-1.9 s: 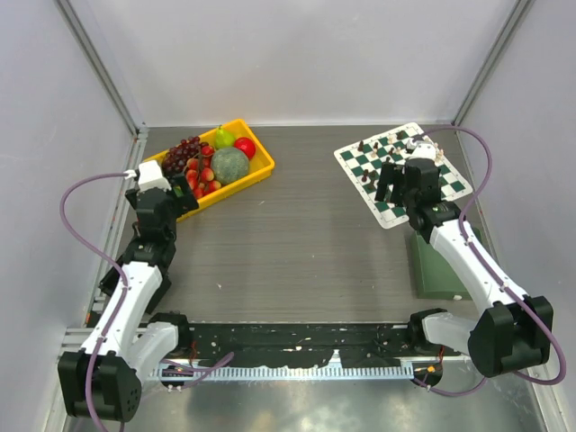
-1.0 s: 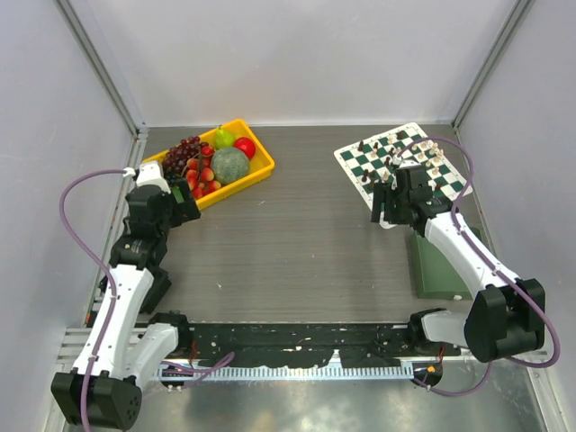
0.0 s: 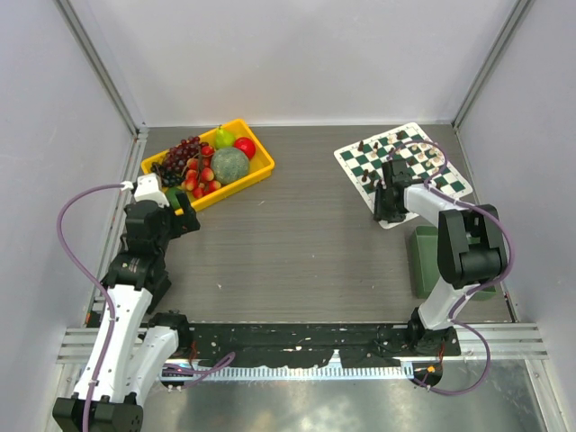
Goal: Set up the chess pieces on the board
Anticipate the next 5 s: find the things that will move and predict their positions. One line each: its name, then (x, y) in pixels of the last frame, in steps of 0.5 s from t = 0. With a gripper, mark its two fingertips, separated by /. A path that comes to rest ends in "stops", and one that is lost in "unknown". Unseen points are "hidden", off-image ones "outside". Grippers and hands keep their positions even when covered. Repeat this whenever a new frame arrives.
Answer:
robot's right gripper: (379, 220)/(388, 221) (380, 221)/(384, 221) (378, 221)/(379, 221) (367, 223)/(367, 223) (357, 225)/(362, 225) (353, 226)/(364, 225) (349, 209)/(360, 209) (351, 215)/(357, 214) (353, 215)/(354, 215) (352, 215)/(356, 214) (355, 225)/(362, 224)

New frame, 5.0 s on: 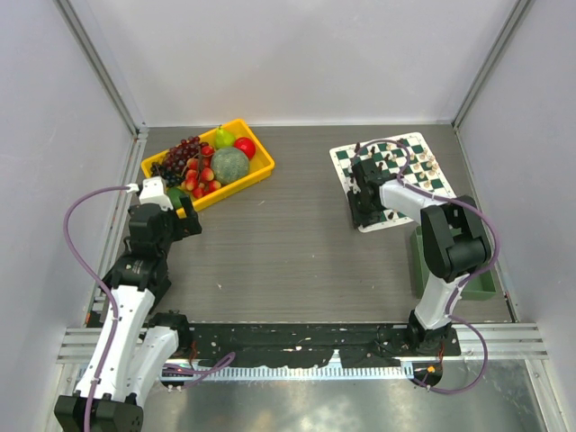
green and white chessboard: (393, 180) (392, 181) (388, 183) (382, 187) (374, 194) (362, 200) (343, 211) (329, 223) (318, 237) (318, 241) (319, 243)
cream chess piece: (369, 157) (369, 157) (367, 158) (364, 161) (356, 166) (344, 172) (322, 184) (305, 198) (292, 212) (290, 216) (290, 216)
dark brown chess piece: (400, 143) (400, 144) (400, 146) (398, 151) (391, 158) (380, 164) (358, 171) (339, 180) (325, 192) stops
robot's right gripper: (355, 227)/(363, 226) (358, 228)/(360, 227) (354, 228)/(354, 228) (343, 229)/(343, 229) (329, 235)/(329, 235) (314, 243)/(314, 243) (301, 260)/(301, 260) (294, 279)/(294, 279) (285, 298)/(285, 298) (283, 307)/(287, 302) (281, 298)/(290, 288)

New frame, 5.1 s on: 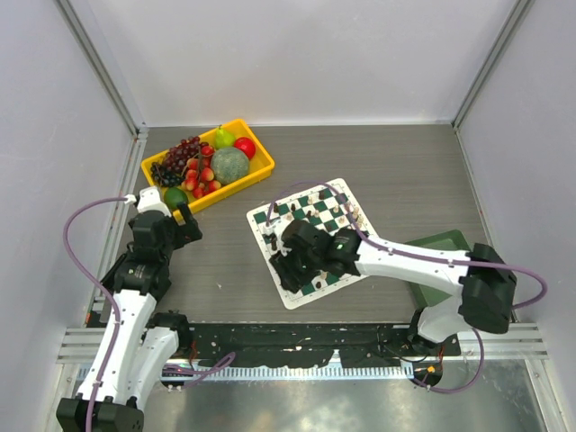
robot's left gripper: (164, 231)/(195, 221) (155, 240)/(184, 222) (164, 242)/(193, 226) (164, 240)/(194, 226) (167, 241)/(197, 229) (168, 242)/(199, 229) (159, 241)/(190, 227) stops
robot's right gripper: (285, 285)/(295, 274) (341, 233)/(369, 227) (352, 210)/(382, 209) (346, 196)/(361, 195) (324, 189)/(340, 186) (306, 217)/(320, 212) (298, 198)/(310, 194) (296, 219)/(307, 215) (282, 212)/(293, 208) stops

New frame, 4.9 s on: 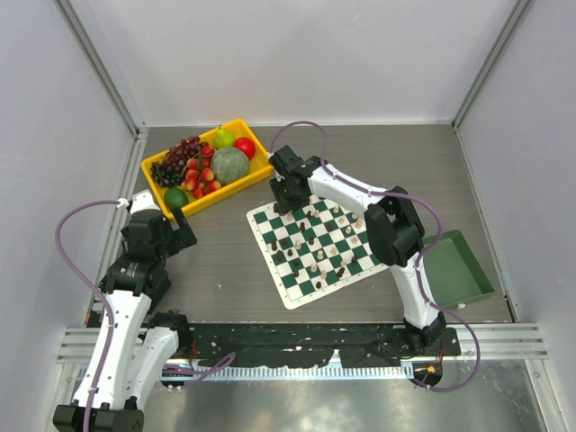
cream chess piece: (290, 216) (290, 216) (290, 216) (314, 185) (333, 174) (334, 181) (335, 188) hidden hidden hidden hidden
robot's right gripper: (283, 214)/(293, 211) (284, 216)/(293, 213) (287, 216)/(290, 215) (302, 181)/(306, 180) (336, 180)/(340, 180) (334, 186)/(337, 186) (334, 187)/(338, 186) (327, 179)/(340, 179) (323, 195)/(337, 193) (295, 230)/(306, 226) (293, 239)/(302, 235)

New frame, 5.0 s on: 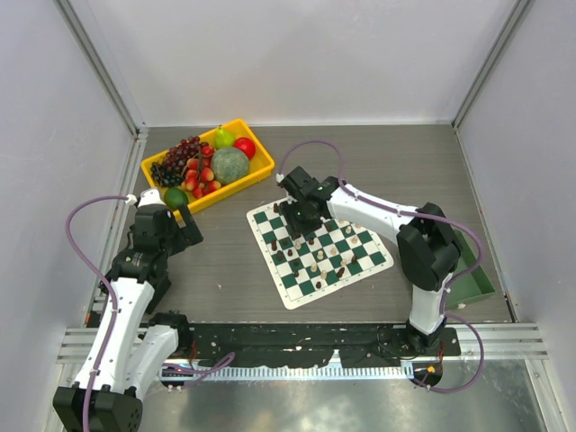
cream chess piece: (298, 244) (298, 244) (298, 244) (315, 221) (336, 195) (340, 195) stops
robot's right gripper: (293, 239)/(302, 235) (293, 245)/(300, 242) (298, 243)/(300, 242) (310, 213)/(312, 212) (340, 188)/(342, 188) (341, 193)/(343, 193) (341, 194)/(343, 194) (337, 190)/(345, 189) (329, 179)/(341, 178) (316, 190)/(330, 188) (317, 190)/(327, 189)

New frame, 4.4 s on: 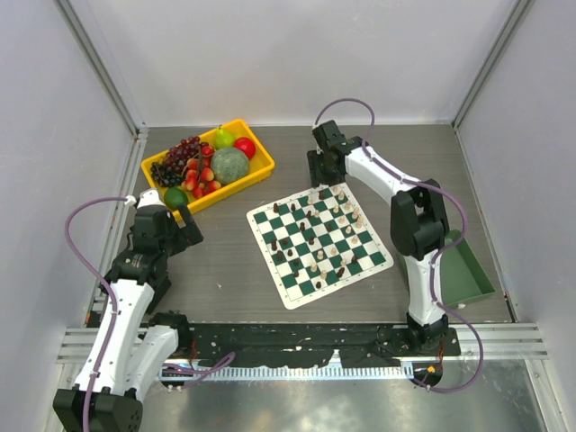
dark brown chess piece: (321, 194) (321, 194) (321, 194) (311, 196) (294, 199) (279, 206) (268, 220) stops
robot's right gripper: (316, 186)/(329, 185) (317, 190)/(328, 188) (318, 193)/(326, 193) (320, 192)/(323, 191) (309, 189)/(313, 188) (271, 205)/(275, 204) (264, 221)/(267, 219) (263, 222)/(266, 220) (264, 223)/(268, 221) (259, 224)/(266, 221) (259, 206)/(269, 202)

